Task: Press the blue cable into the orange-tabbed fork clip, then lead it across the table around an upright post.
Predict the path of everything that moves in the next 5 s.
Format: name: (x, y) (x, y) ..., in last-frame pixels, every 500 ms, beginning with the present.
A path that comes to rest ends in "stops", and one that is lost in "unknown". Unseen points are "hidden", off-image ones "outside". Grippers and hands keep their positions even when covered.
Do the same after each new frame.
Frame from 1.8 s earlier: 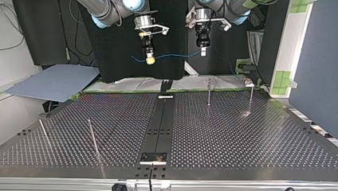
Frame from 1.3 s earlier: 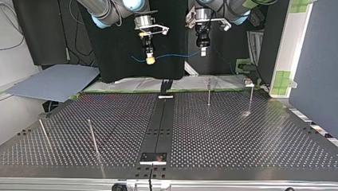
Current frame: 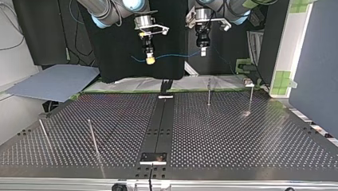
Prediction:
blue cable: (191, 55) (191, 55) (192, 53) (193, 50) (193, 50) (193, 53) (191, 63) (192, 64) (192, 64) (192, 66) (191, 72)
robot's left gripper: (203, 55) (203, 55) (204, 52) (204, 51) (204, 51) (205, 52) (208, 60) (219, 59) (219, 66) (220, 63) (217, 69)
robot's right gripper: (151, 61) (151, 61) (152, 57) (153, 52) (153, 52) (153, 53) (154, 70) (156, 70) (157, 68) (155, 71) (154, 73)

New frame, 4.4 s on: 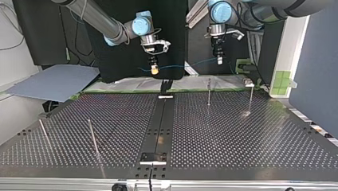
blue cable: (192, 65) (191, 71) (192, 74) (193, 76) (193, 78) (193, 79) (191, 81) (189, 84) stops
robot's left gripper: (220, 63) (217, 67) (219, 73) (224, 77) (223, 81) (223, 83) (224, 88) (224, 93) (226, 94) (228, 91) (220, 82)
robot's right gripper: (156, 70) (154, 73) (155, 76) (157, 79) (159, 79) (156, 81) (153, 82) (149, 86) (146, 91) stops

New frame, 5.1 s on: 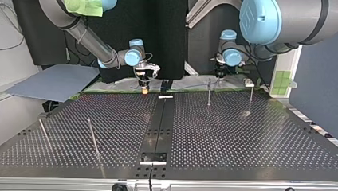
robot's left gripper: (219, 80) (219, 76) (213, 75) (213, 74) (214, 75) (214, 76) (212, 76) (206, 79) (202, 84) (201, 86) (200, 91)

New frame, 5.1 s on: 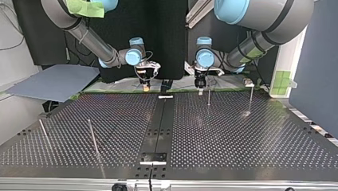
blue cable: (189, 86) (189, 86) (189, 86) (189, 86) (189, 86) (189, 86) (187, 87) (185, 90) (184, 94) (181, 99) (178, 104)
robot's left gripper: (200, 92) (200, 92) (199, 91) (200, 91) (202, 90) (200, 90) (195, 90) (189, 93) (181, 98) (174, 111) (175, 113)
robot's right gripper: (147, 88) (148, 87) (147, 87) (147, 87) (147, 87) (147, 88) (147, 88) (144, 94) (143, 99) (144, 104) (136, 114)

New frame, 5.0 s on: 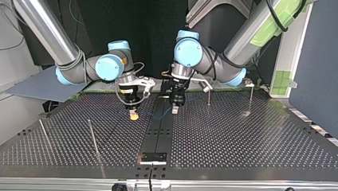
blue cable: (178, 104) (170, 113) (161, 124) (139, 131) (134, 133) (133, 132) (132, 132) (133, 127) (137, 125) (141, 123) (142, 122)
robot's left gripper: (175, 113) (176, 115) (173, 128) (163, 138) (146, 136) (132, 134) (123, 142) (116, 138) (116, 135) (119, 131) (124, 131)
robot's right gripper: (136, 114) (121, 126) (93, 136) (44, 143) (45, 141) (40, 141) (35, 137) (38, 130) (52, 118) (68, 112) (71, 115)

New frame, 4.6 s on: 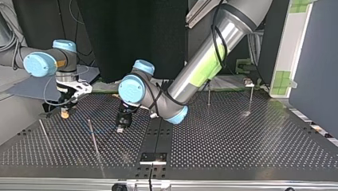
robot's left gripper: (120, 131) (124, 130) (125, 129) (126, 129) (127, 130) (127, 130) (128, 130) (129, 131) (130, 131) (132, 127) (131, 128)
robot's right gripper: (68, 113) (71, 114) (78, 111) (88, 101) (92, 96) (97, 89) (100, 80) (98, 75) (97, 73) stops

